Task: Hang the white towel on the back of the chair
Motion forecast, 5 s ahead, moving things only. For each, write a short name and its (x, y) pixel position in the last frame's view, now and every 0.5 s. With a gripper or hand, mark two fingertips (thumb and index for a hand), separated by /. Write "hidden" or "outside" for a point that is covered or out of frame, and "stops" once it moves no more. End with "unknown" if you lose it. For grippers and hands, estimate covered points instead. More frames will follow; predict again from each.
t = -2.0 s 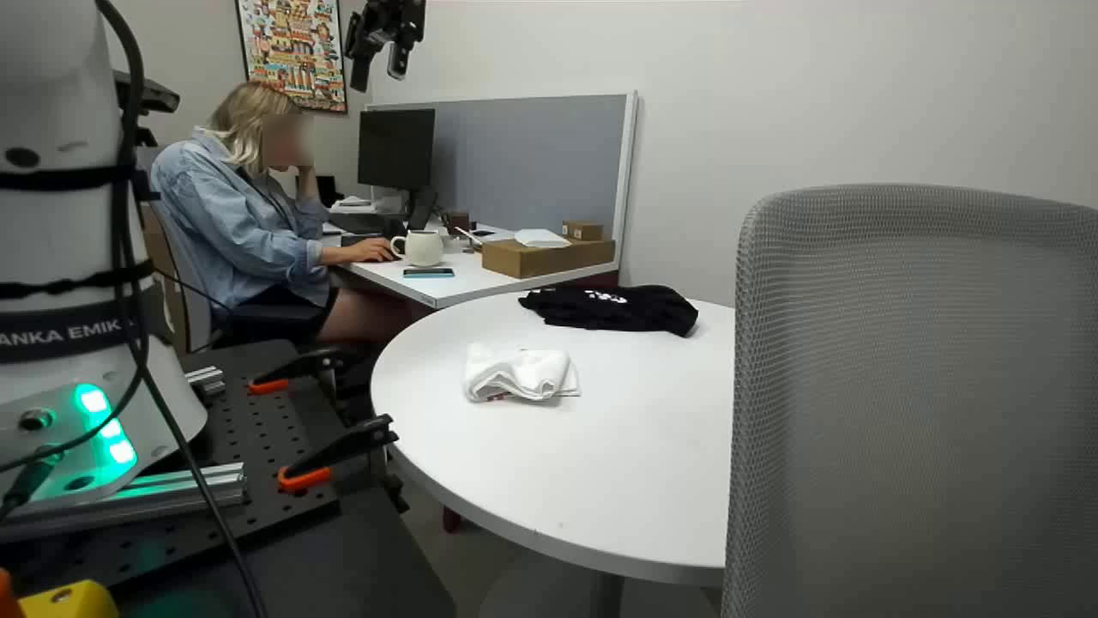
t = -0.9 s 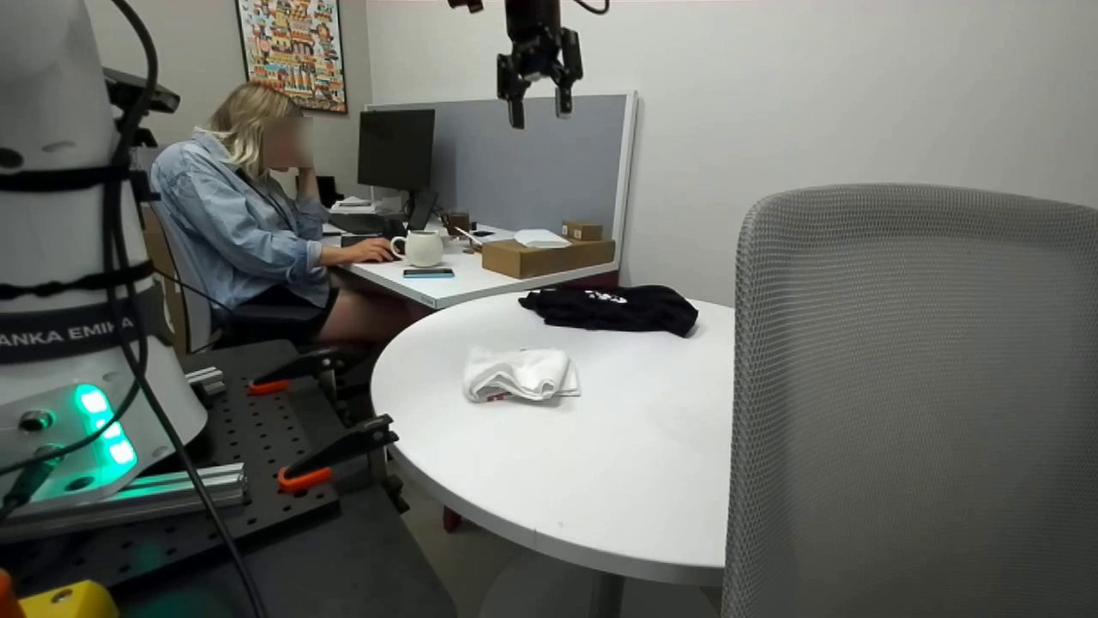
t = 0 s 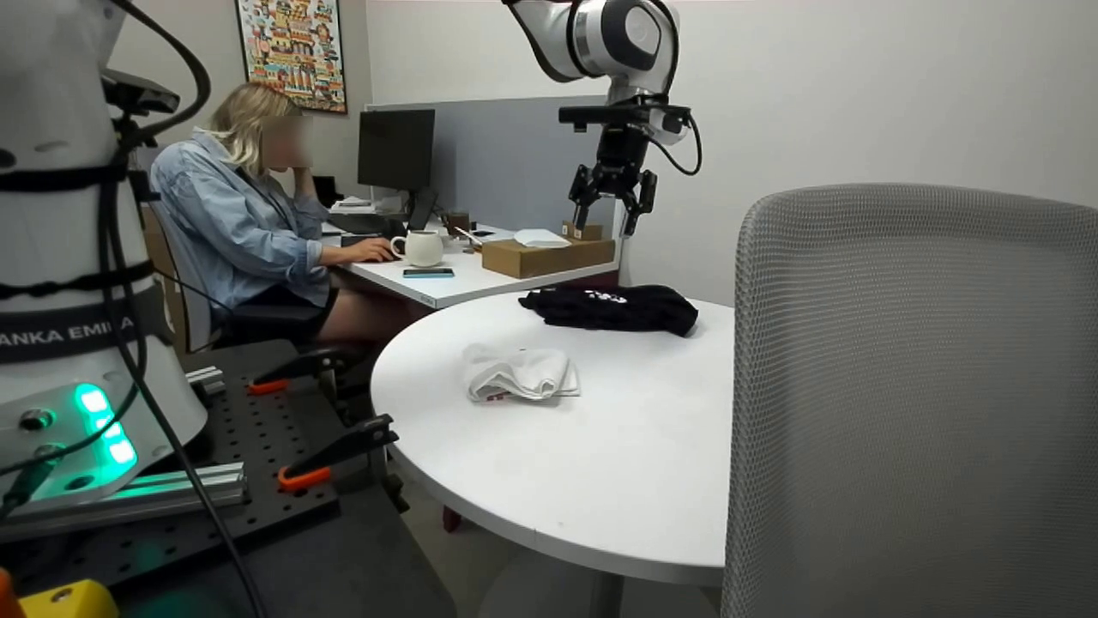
white towel with red stripes: (520, 374) (520, 374) (520, 374) (520, 374) (520, 374) (520, 374) (520, 374) (521, 373) (524, 372) (545, 358) (606, 320)
human hand on the left: (297, 158)/(300, 143) (297, 158)/(300, 143) (297, 158)/(300, 143) (297, 158)/(300, 142) (293, 154)/(297, 139) (293, 154)/(297, 139) (293, 154)/(297, 139) (294, 155)/(297, 140) (295, 156)/(298, 140) (301, 159)/(305, 144) (318, 168)/(323, 152)
human hand on the right: (384, 245)/(401, 254) (384, 245)/(401, 254) (384, 245)/(401, 254) (384, 245)/(401, 254) (384, 245)/(401, 254) (384, 245)/(401, 254) (384, 245)/(401, 254) (384, 245)/(401, 254) (384, 245)/(401, 254) (381, 260)/(395, 270) (373, 305)/(376, 318)
gripper: (624, 238)/(581, 231) (633, 265)/(584, 261) (629, 298)/(577, 287) (610, 317)/(559, 303) (595, 337)/(545, 322) (590, 360)/(539, 343) (587, 376)/(537, 360) (573, 383)/(542, 373) (556, 378)/(553, 378) (575, 354)/(573, 353) (613, 277)/(611, 277)

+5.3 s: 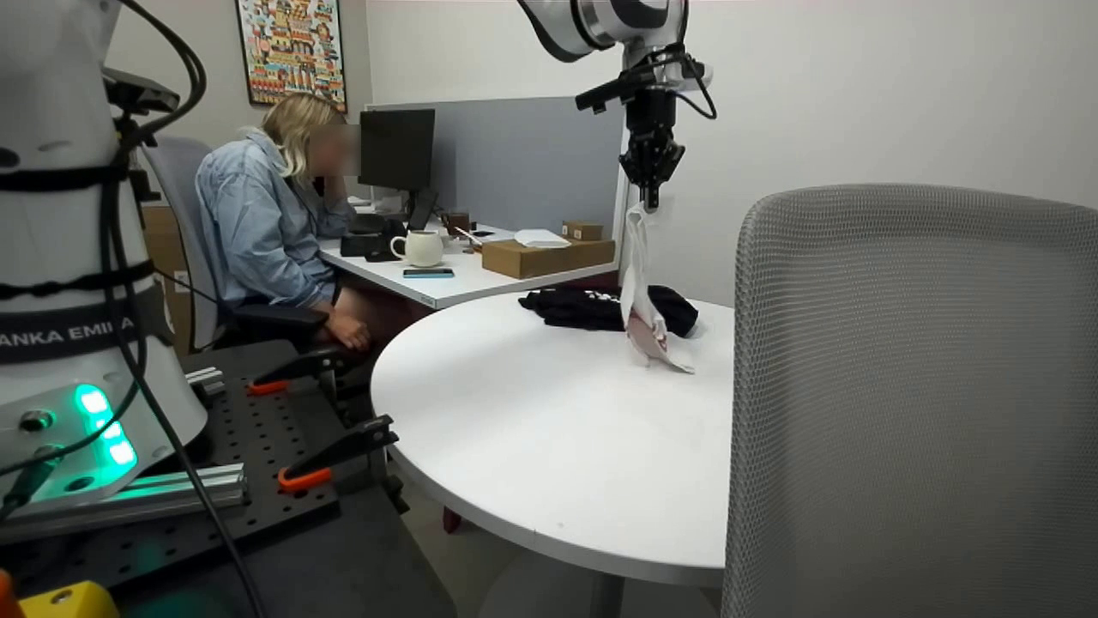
white towel with red stripes: (647, 295) (715, 249) (781, 218) (838, 194) (881, 181) (891, 194) (879, 165) (886, 136) (902, 121) (924, 113) (922, 161)
gripper: (651, 212)/(649, 212) (730, 126)/(729, 126) (799, 81)/(798, 82) (862, 18)/(861, 19) outside outside/(920, 2) (985, 27)/(986, 30) outside outside outside outside

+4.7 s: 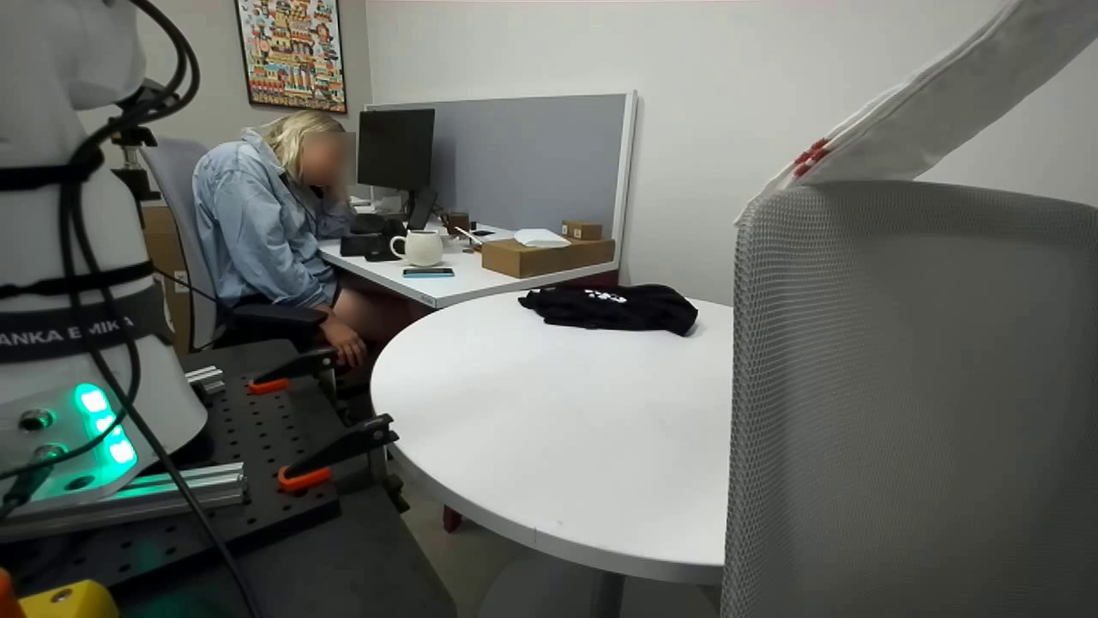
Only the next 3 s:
white towel with red stripes: (932, 110) (918, 187) (904, 264) (902, 275) stops
human hand on the left: (331, 179)/(338, 163) (346, 169)/(352, 156) (360, 159)/(365, 149) (356, 155)/(356, 141) stops
gripper: outside outside outside (860, 5)/(851, 26) (693, 119)/(681, 125) (633, 163)/(604, 166) (617, 164)/(581, 169)

